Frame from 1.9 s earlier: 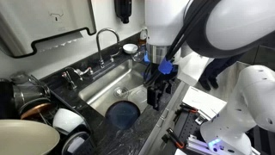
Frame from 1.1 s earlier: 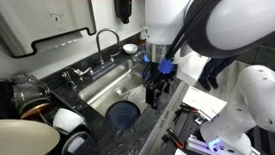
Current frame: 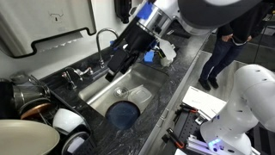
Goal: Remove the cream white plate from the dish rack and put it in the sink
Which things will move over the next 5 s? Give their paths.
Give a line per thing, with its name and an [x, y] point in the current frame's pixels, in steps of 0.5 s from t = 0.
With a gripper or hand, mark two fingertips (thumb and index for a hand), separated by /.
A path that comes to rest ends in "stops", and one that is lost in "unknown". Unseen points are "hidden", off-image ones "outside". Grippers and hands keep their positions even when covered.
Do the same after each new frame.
black robot gripper: [108, 81]/[123, 72] [100, 81]/[116, 73] [69, 70]/[95, 68] [37, 66]/[72, 70] [26, 72]/[64, 76] [13, 104]/[52, 96] [6, 113]/[34, 102] [0, 120]/[16, 107] [0, 130]/[6, 117] [0, 138]/[4, 125] [0, 145]/[2, 133]
human hand on the left: [232, 35]/[226, 41] [231, 38]/[227, 42] [231, 38]/[228, 41] [231, 37]/[228, 41] [231, 37]/[228, 41] [227, 39]/[224, 43] [219, 41]/[216, 44] [213, 42]/[210, 46] stops

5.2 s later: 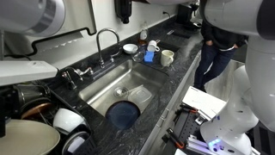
cream white plate: [22, 138] [22, 138] [22, 138] [20, 139] [21, 136] [27, 133] [35, 130] [42, 127] stops
black robot gripper: [0, 149]/[2, 136] [0, 153]/[2, 150] [0, 153]/[0, 153] [0, 153]/[0, 152] [0, 152]/[0, 145] [0, 147]/[6, 137] [0, 141]/[14, 129] [0, 136]/[21, 122] [0, 140]/[30, 126] [10, 134]/[50, 127] [18, 126]/[61, 123]

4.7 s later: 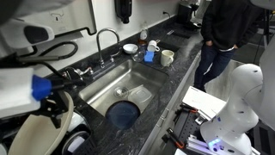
cream white plate: [42, 127] [42, 127] [42, 127] [42, 127] [42, 127] [42, 127] [42, 127] [41, 129] [47, 127] [57, 117] [83, 100]
black robot gripper: [15, 131]/[58, 127] [20, 124]/[63, 121] [25, 116]/[68, 115] [42, 108]/[81, 97] [43, 110]/[79, 97] [50, 114]/[81, 99] [59, 118]/[85, 103] [67, 117]/[80, 111] [70, 109]/[77, 108] [78, 95]/[84, 97] [104, 88]/[108, 90]
human hand on the left: [213, 42]/[210, 46] [213, 42]/[210, 46] [213, 42]/[210, 46] [213, 42]/[210, 46] [213, 42]/[210, 46] [213, 42]/[210, 46] [213, 42]/[210, 46] [213, 42]/[210, 46] [213, 42]/[210, 46] [215, 40]/[212, 44] [219, 32]/[221, 36]

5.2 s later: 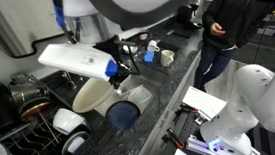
cream white plate: [94, 93] [110, 93] [118, 94] [115, 95] [112, 99] [110, 102] [109, 101] [108, 99] stops
black robot gripper: [114, 86]/[118, 87] [128, 89]/[131, 91] [132, 93]/[135, 95] [129, 95]/[132, 97] [126, 100]/[129, 102] [124, 103]/[127, 104] [122, 103]/[128, 103] [121, 103]/[129, 102] [119, 104]/[129, 101] [115, 107]/[128, 103] [106, 114]/[125, 108]
human hand on the left: [221, 28]/[225, 32] [216, 40]/[214, 44] outside outside outside [214, 43]/[212, 46] [214, 43]/[211, 46] [213, 43]/[210, 46] [213, 43]/[210, 46] [213, 42]/[210, 46] outside

